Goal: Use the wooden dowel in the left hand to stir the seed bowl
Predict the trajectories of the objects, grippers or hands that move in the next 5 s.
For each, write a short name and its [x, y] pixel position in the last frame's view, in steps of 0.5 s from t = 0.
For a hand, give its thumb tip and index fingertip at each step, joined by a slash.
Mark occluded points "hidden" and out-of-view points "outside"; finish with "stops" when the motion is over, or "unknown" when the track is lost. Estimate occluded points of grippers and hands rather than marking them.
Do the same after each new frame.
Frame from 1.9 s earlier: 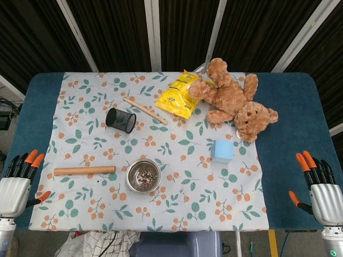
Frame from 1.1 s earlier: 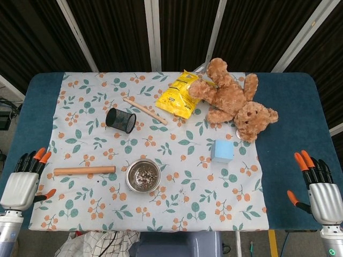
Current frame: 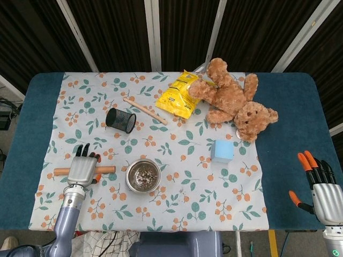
thick wooden dowel: [85, 171] [85, 171] [85, 171] [85, 171] [85, 171] [85, 173] [83, 172] [81, 171] [82, 169] [83, 167] [85, 161]
left robot hand: [100, 175]/[99, 156] [105, 175]/[105, 158] [107, 175]/[106, 159] [108, 175]/[108, 160] [108, 174]/[108, 160] [108, 172]/[108, 158] [105, 169]/[104, 155] [101, 165]/[99, 151] [100, 162]/[96, 149] [97, 158]/[91, 145] [95, 153]/[89, 140]

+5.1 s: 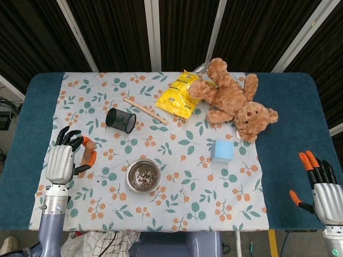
thick wooden dowel: [86, 160] [107, 153] [132, 156] [143, 162] [146, 168] [146, 169] stops
left robot hand: [95, 152]/[89, 139] [114, 148]/[111, 137] [138, 153]/[137, 142] [149, 159]/[149, 150] [152, 165]/[153, 156] [151, 166]/[151, 158] [150, 168]/[151, 160] [152, 168]/[153, 160] [152, 169]/[153, 161] [149, 168]/[150, 160] [149, 168]/[149, 160]

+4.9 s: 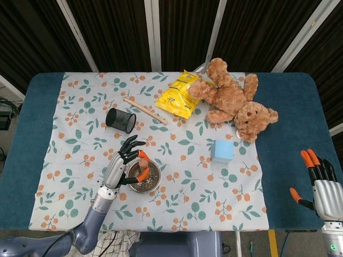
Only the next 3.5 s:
thick wooden dowel: [145, 171] [145, 167] [124, 155] [89, 145] [68, 150] [69, 156] [76, 157] [79, 154]
left robot hand: [148, 168]/[149, 160] [150, 165]/[150, 158] [131, 155]/[131, 147] [100, 147]/[99, 136] [82, 151]/[81, 139] [84, 160]/[85, 148] [90, 164]/[93, 152] [89, 163]/[96, 148]

